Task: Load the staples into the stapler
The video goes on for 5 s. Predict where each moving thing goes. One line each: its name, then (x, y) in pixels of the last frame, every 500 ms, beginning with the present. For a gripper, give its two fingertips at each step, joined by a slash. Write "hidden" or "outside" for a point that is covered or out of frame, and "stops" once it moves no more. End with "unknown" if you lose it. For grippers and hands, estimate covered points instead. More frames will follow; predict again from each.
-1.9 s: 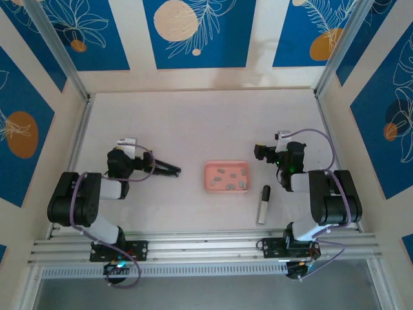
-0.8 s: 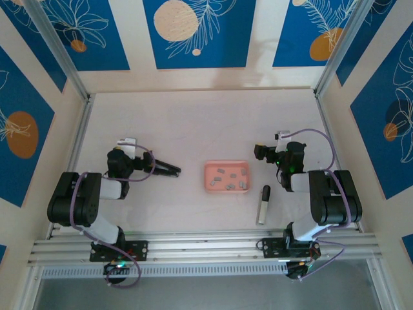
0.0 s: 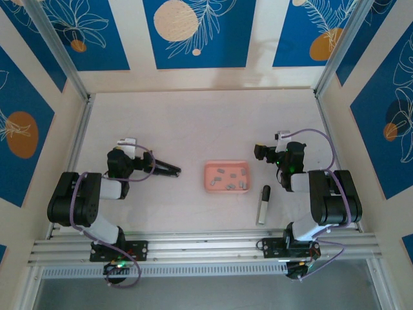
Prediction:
robot's left gripper: (126, 147)/(147, 150) (126, 147)/(147, 150) (126, 147)/(147, 150) (126, 147)/(147, 150) (121, 147)/(143, 148) (122, 147)/(144, 148) (121, 131)/(142, 132) (158, 146)/(175, 151) (174, 160)/(190, 165) (179, 157)/(194, 162) (180, 155)/(195, 160)
robot's right gripper: (259, 144)/(279, 143) (259, 144)/(279, 143) (259, 144)/(279, 143) (259, 144)/(279, 143) (259, 144)/(279, 143) (259, 144)/(279, 143) (260, 142)/(280, 142) (258, 148)/(279, 152) (261, 192)/(278, 200) (260, 193)/(272, 198) (263, 188)/(269, 190)

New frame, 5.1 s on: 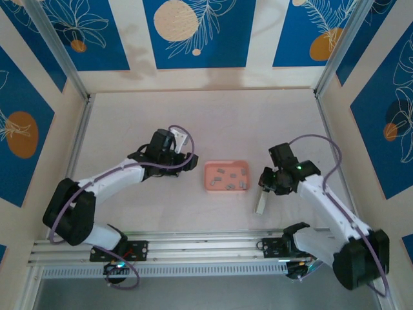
white stapler with black tip: (263, 195) (238, 171) (217, 174) (218, 174) (220, 171) (226, 163) (225, 155) (220, 150) (220, 153) (219, 155) (219, 156)
robot's left gripper: (181, 153)/(196, 159) (196, 148)/(202, 162) (206, 160)/(207, 178) (210, 160)/(210, 176) (210, 163)/(210, 167) (206, 160)/(206, 166) (206, 166)/(206, 169) (212, 155)/(215, 167) (214, 148)/(217, 162) (216, 153)/(217, 165) (218, 153)/(219, 164)
robot's right gripper: (264, 183)/(269, 185) (238, 165)/(241, 161) (218, 171)/(219, 165) (216, 172)/(216, 166) (219, 167)/(219, 161) (234, 153)/(235, 147) (232, 140)/(233, 133) (225, 128)/(227, 123) (222, 135)/(223, 130) (221, 137)/(222, 131) (220, 138)/(220, 133)

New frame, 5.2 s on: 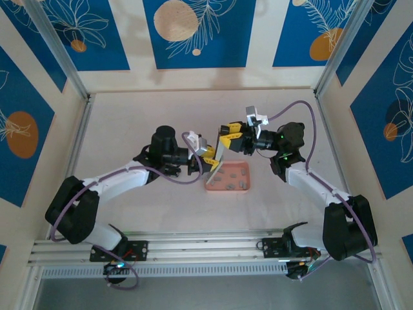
white stapler with black tip: (219, 156) (217, 153) (193, 151) (190, 161) stops
black stapler: (162, 168) (162, 168) (162, 168) (162, 168) (162, 168) (162, 168) (162, 168) (162, 168) (161, 169) (161, 170) (169, 160)
robot's left gripper: (218, 156)/(219, 163) (215, 156)/(215, 157) (192, 152)/(194, 152) (188, 159)/(190, 159) (190, 162)/(192, 162) (185, 161)/(193, 161) (163, 154)/(173, 150) (139, 161)/(146, 154) (136, 161)/(143, 155) (137, 162)/(143, 155) (142, 153)/(147, 147)
robot's right gripper: (220, 137)/(220, 132) (222, 134)/(223, 125) (229, 134)/(237, 131) (230, 140)/(239, 139) (230, 142)/(240, 141) (227, 143)/(237, 142) (194, 153)/(205, 143) (170, 174)/(176, 158) (166, 181)/(170, 164) (166, 176)/(167, 169) (173, 170)/(177, 164)

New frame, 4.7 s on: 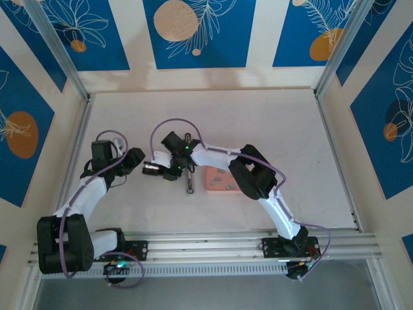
black stapler: (161, 170) (174, 153) (177, 158) (177, 152) (177, 151) (177, 156) (179, 162) (181, 166) (182, 168) (185, 162) (184, 147)
robot's left gripper: (138, 161)/(144, 154) (147, 146)/(152, 143) (161, 145)/(167, 143) (164, 147)/(170, 145) (169, 146)/(173, 144) (171, 145)/(174, 144) (175, 147)/(178, 151) (181, 157)/(183, 163) (182, 158)/(183, 163) (181, 154)/(183, 159) (179, 119)/(181, 125)
robot's right gripper: (166, 176)/(168, 169) (178, 160)/(183, 155) (175, 168)/(181, 164) (176, 163)/(182, 160) (175, 162)/(181, 158) (177, 165)/(183, 160) (195, 148)/(204, 142) (189, 156)/(196, 153) (190, 158)/(194, 157) (208, 160)/(211, 161) (204, 162)/(208, 163)

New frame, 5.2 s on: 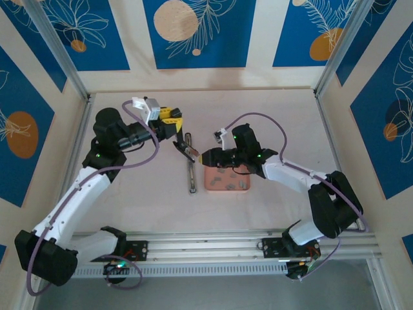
black stapler: (183, 140) (185, 139) (187, 138) (188, 138) (190, 139) (178, 150) (173, 153) (173, 162) (174, 166) stops
robot's left gripper: (178, 114)/(182, 119) (178, 112)/(182, 117) (183, 112)/(185, 118) (184, 113)/(186, 118) (185, 112)/(187, 118) (137, 114)/(156, 117) (121, 149)/(140, 142) (119, 160)/(138, 152) stops
robot's right gripper: (200, 160)/(205, 160) (203, 151)/(207, 139) (192, 148)/(190, 132) (187, 146)/(184, 136) (186, 144)/(185, 142) (176, 152)/(178, 150) (171, 154)/(175, 154) (170, 161)/(174, 161) (170, 163)/(178, 163) (168, 165)/(176, 166) (174, 165)/(179, 166)

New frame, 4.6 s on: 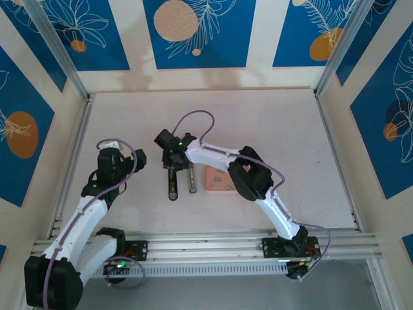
robot's left gripper: (120, 161)/(139, 153) (121, 160)/(140, 153) (122, 160)/(140, 153) (131, 157)/(147, 152) (149, 156)/(165, 154) (150, 158)/(165, 156) stops
robot's right gripper: (169, 165)/(175, 165) (174, 165)/(179, 165) (174, 164)/(181, 165) (181, 150)/(191, 151) (228, 170)/(236, 168) (230, 171)/(236, 165) (232, 179)/(237, 173) (233, 178)/(236, 173) (231, 176)/(234, 173) (230, 175)/(233, 172) (232, 171)/(234, 170)

